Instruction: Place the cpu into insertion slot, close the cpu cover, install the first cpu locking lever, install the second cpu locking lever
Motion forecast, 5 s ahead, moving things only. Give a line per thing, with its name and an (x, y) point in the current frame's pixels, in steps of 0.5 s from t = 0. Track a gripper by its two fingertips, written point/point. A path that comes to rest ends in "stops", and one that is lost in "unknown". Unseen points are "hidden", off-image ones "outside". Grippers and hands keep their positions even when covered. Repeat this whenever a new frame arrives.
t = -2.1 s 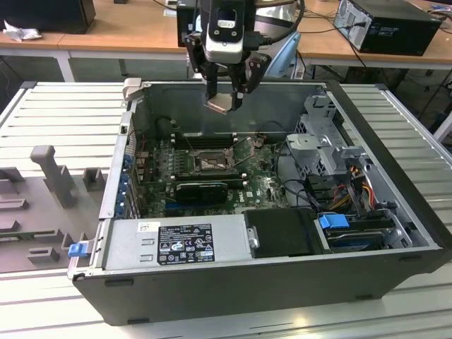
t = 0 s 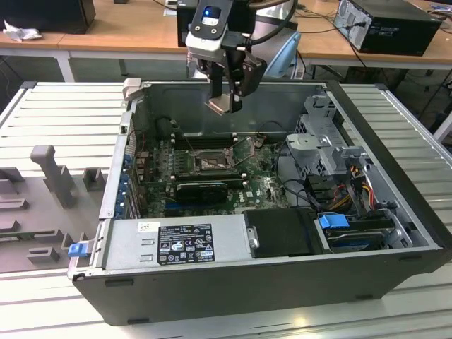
square silver CPU: (223, 105) (224, 105) (224, 105) (224, 106) (225, 107) (225, 108) (225, 109) (225, 111) (225, 113) (225, 118) (224, 123)
gripper: (234, 111)/(217, 99) (233, 112)/(218, 99) (233, 113)/(220, 100) (232, 113)/(221, 100) (231, 114)/(222, 100) (230, 116)/(223, 101) (229, 117)/(224, 103) (228, 119)/(225, 104) (228, 121)/(225, 106) (227, 127)/(225, 112) (227, 132)/(224, 117)

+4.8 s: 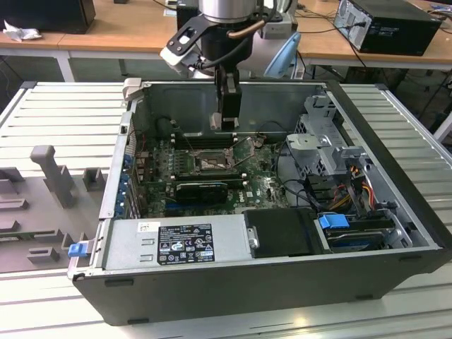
square silver CPU: (225, 121) (224, 126) (223, 130) (222, 135) (221, 137) (221, 140) (221, 142) (220, 146) (220, 148) stops
gripper: (227, 130)/(224, 116) (227, 135)/(223, 120) (225, 140)/(222, 125) (225, 144)/(221, 129) (224, 146)/(221, 131) (224, 148)/(221, 133) (224, 151)/(220, 137) (223, 154)/(220, 139) (222, 158)/(220, 143) stops

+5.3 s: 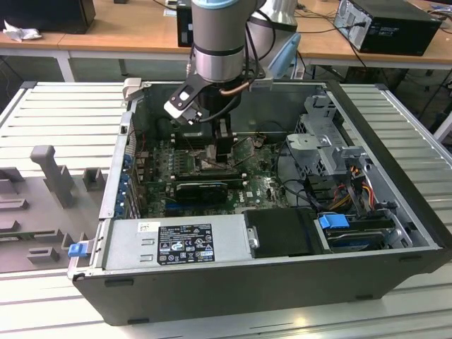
square silver CPU: (219, 152) (218, 153) (216, 154) (215, 155) (214, 156) stops
gripper: (221, 161)/(219, 147) (219, 162)/(217, 148) (218, 163)/(215, 149) (215, 163)/(214, 149) (215, 165)/(213, 151) (215, 166)/(213, 152) stops

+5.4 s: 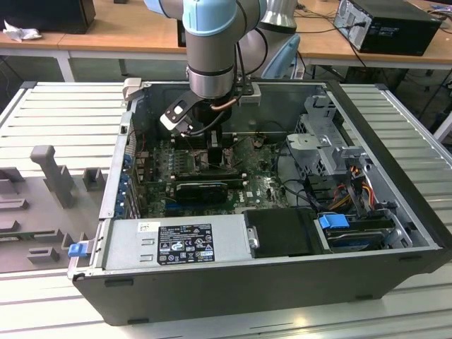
gripper: (214, 169)/(213, 153) (214, 167)/(213, 153) (214, 162)/(213, 156) (214, 158)/(214, 158) (214, 157)/(214, 157) (214, 156)/(214, 156) (214, 153)/(214, 153) (219, 153)/(219, 153) (220, 148)/(220, 148) (220, 145)/(220, 145) (221, 143)/(221, 143)

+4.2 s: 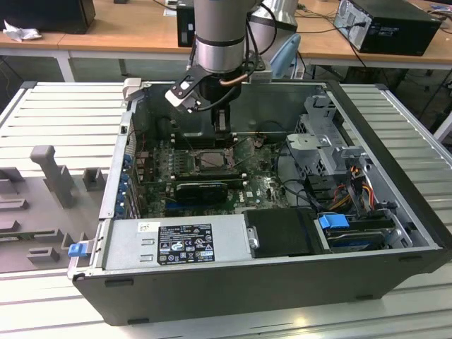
gripper: (220, 147)/(220, 146) (220, 144)/(220, 144) (223, 143)/(223, 143) (230, 143)/(230, 142) (236, 143)/(236, 142) (241, 143)/(240, 142) (246, 143)/(246, 143) (251, 143)/(251, 143) (256, 143)/(256, 143) (260, 143)/(260, 143) (263, 145)/(263, 145)

